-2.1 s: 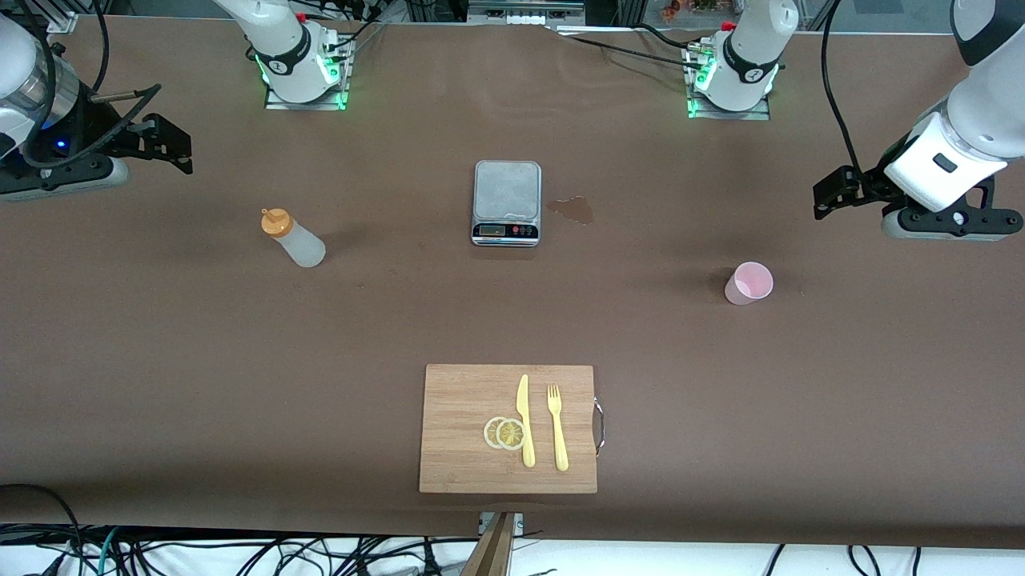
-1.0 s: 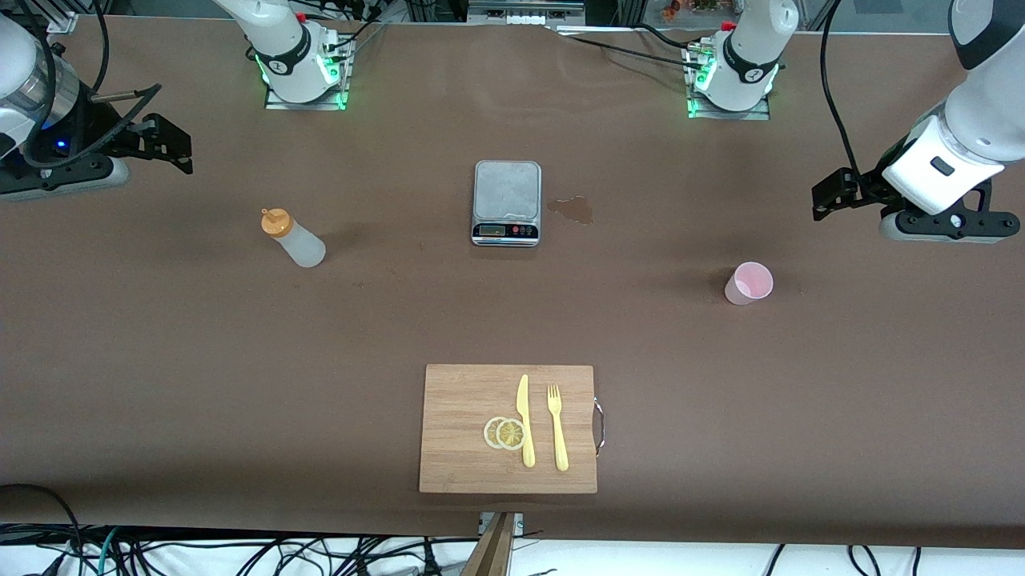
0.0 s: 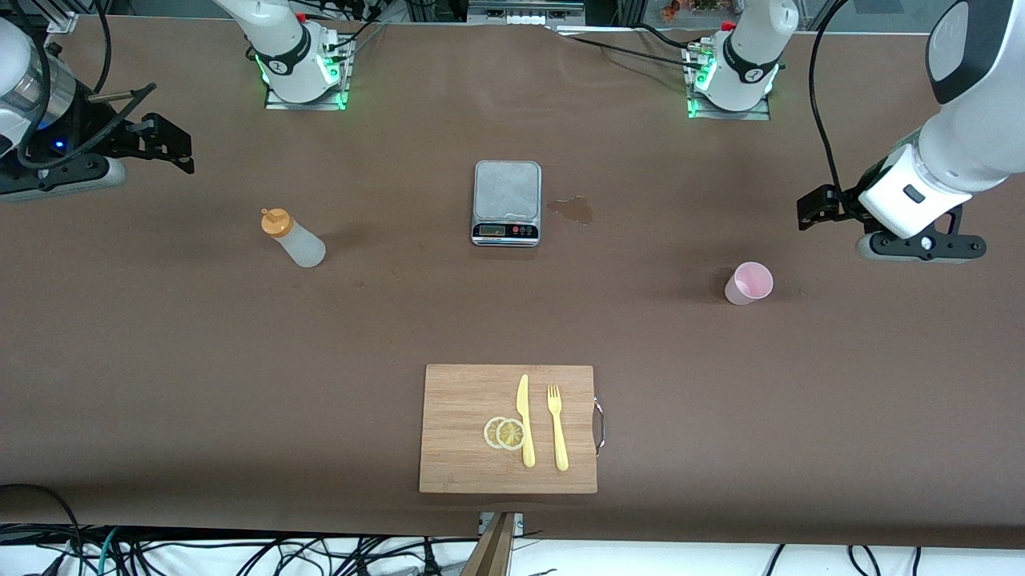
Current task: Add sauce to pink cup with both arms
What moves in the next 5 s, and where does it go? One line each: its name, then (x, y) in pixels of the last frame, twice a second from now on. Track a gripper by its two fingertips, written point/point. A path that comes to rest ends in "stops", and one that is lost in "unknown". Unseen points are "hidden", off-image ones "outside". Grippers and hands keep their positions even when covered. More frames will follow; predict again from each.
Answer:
pink cup: (748, 283) (748, 283) (748, 283) (748, 283) (748, 283) (748, 284) (743, 282) (709, 273) (613, 230) (542, 197) (507, 182)
robot's left gripper: (802, 223)/(861, 226) (776, 257)/(828, 261) (757, 271)/(804, 278) (752, 272)/(796, 285) (754, 283)/(790, 299) (766, 291)/(774, 295) (765, 290)/(766, 290) (735, 283)/(736, 284) (625, 236)/(627, 237) (531, 182)/(533, 182) (519, 183)/(524, 185)

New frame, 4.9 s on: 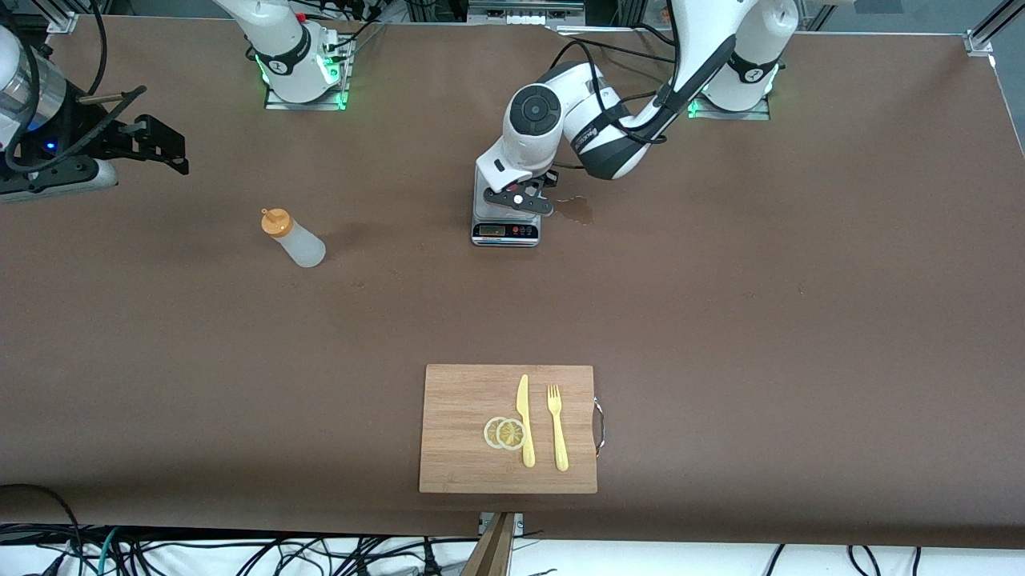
robot's left gripper: (522, 183)/(523, 184) (518, 185)/(549, 189) (599, 182)/(654, 181) (690, 223)/(746, 231) (795, 239)/(854, 248) (821, 231)/(883, 235) stops
robot's right gripper: (118, 179)/(183, 169) (114, 182)/(178, 168) (127, 180)/(189, 160) (174, 184)/(226, 149) (182, 218)/(207, 168) (196, 240)/(198, 190) (236, 253)/(230, 211) (265, 252)/(259, 213) (279, 255)/(274, 216) (285, 255)/(280, 216) (297, 255)/(292, 216)

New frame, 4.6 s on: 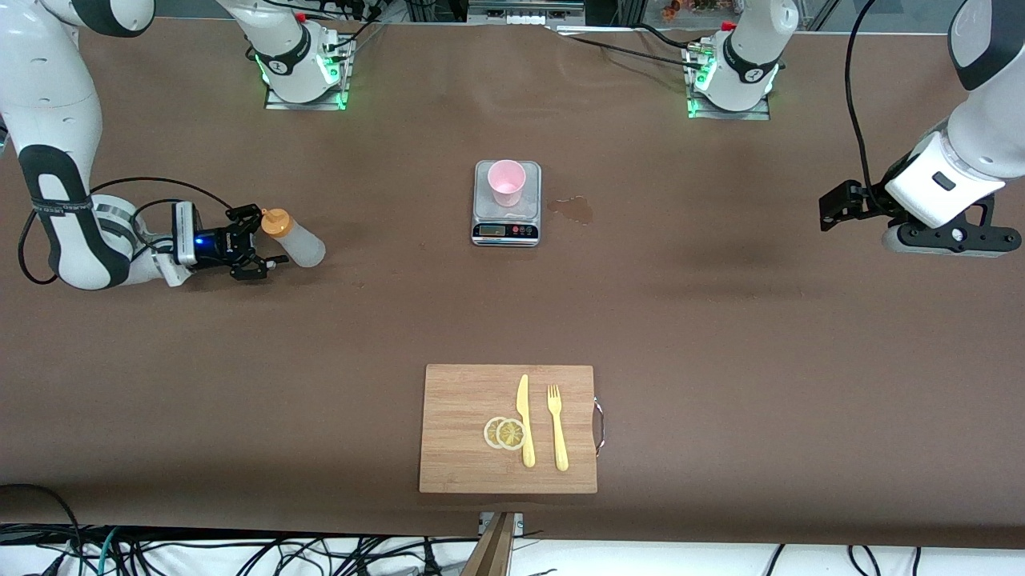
sauce bottle with orange cap: (295, 238) (296, 238) (297, 238) (298, 239) (302, 248) (306, 255) (313, 243) (331, 234) (349, 226) (368, 215) (397, 201)
robot's right gripper: (288, 255)/(283, 216) (300, 255)/(294, 216) (312, 256)/(306, 218) (317, 253)/(311, 218) (318, 243)/(316, 230) (330, 247)/(327, 238) (341, 238)/(337, 229) (359, 233)/(354, 223) (371, 223)/(368, 213) (386, 216)/(382, 206) (414, 200)/(411, 190)

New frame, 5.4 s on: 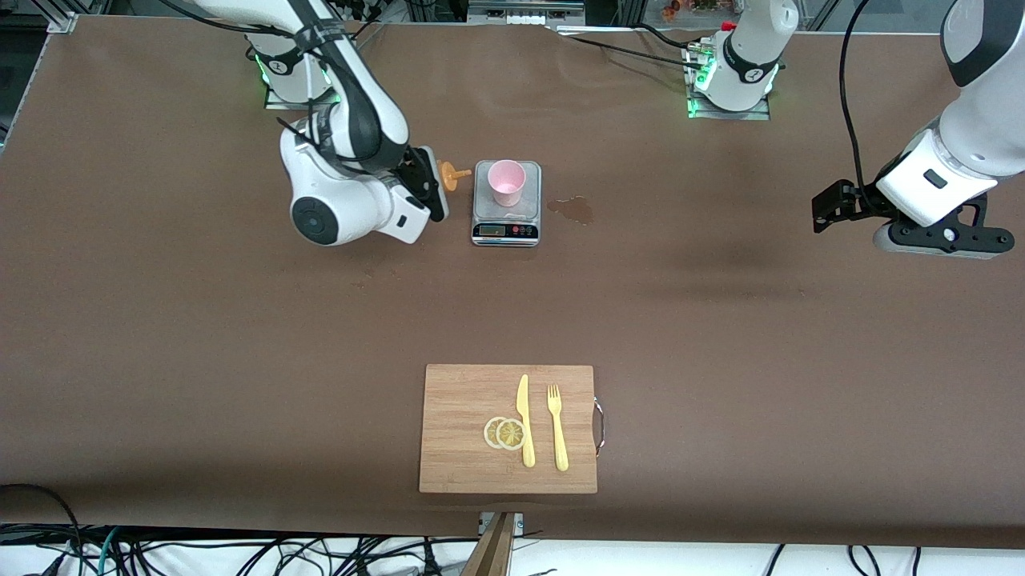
sauce bottle with orange cap: (424, 182) (439, 176) (449, 171) (455, 171) (462, 168) (465, 167) (469, 167) stops
robot's right gripper: (433, 181)/(430, 172) (438, 172)/(437, 163) (442, 168)/(441, 158) (439, 170)/(440, 160) (444, 166)/(444, 156) (446, 169)/(447, 160) stops

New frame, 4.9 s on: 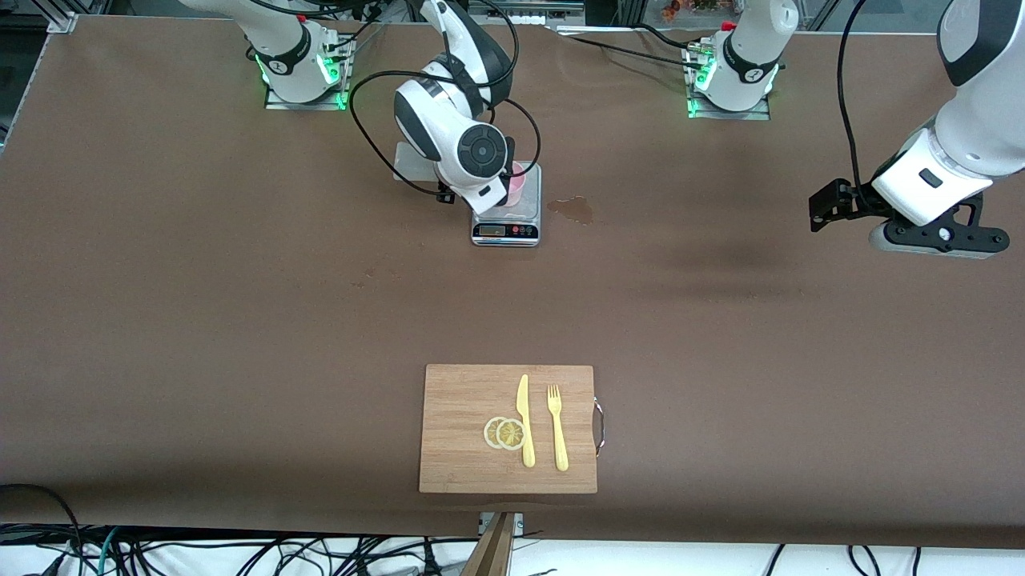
sauce bottle with orange cap: (477, 165) (472, 167) (437, 176) (359, 199) (295, 222) (290, 234) (289, 247) (289, 259) stops
robot's right gripper: (442, 175)/(443, 166) (451, 170)/(452, 160) (426, 179)/(424, 169) (373, 198)/(369, 188) (317, 218)/(312, 209) (317, 223)/(312, 215) (313, 246)/(308, 237) (306, 259)/(301, 250) (310, 256)/(305, 247) (312, 266)/(297, 240) (303, 270)/(283, 234)

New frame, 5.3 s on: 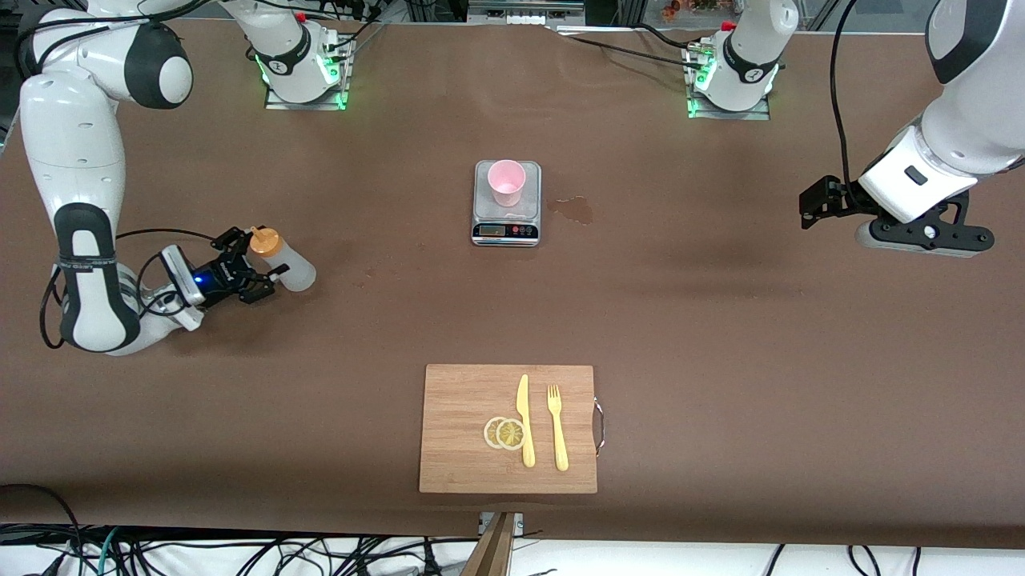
robot's right gripper: (285, 262)/(265, 227) (262, 263)/(245, 228) (220, 261)/(199, 223) (153, 257)/(134, 207) (118, 240)/(117, 182) (114, 217)/(141, 162) (125, 192)/(181, 162) (120, 193)/(184, 184) stops

